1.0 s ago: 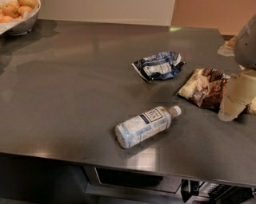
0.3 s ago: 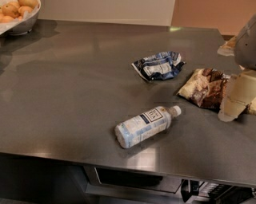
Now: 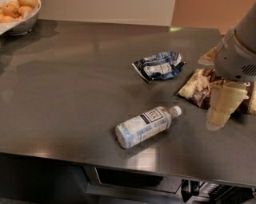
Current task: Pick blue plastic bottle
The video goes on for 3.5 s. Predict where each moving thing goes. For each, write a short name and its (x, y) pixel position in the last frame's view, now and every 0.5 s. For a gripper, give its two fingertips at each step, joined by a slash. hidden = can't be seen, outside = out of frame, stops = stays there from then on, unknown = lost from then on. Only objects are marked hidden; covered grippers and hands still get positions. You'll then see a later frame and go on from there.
robot gripper: (200, 63)/(213, 128) (172, 82)/(191, 144) (150, 98)/(172, 155) (141, 103)/(161, 150) (136, 112)/(148, 135) (133, 110)/(139, 120) (131, 106)/(134, 109) (130, 106)/(132, 108)

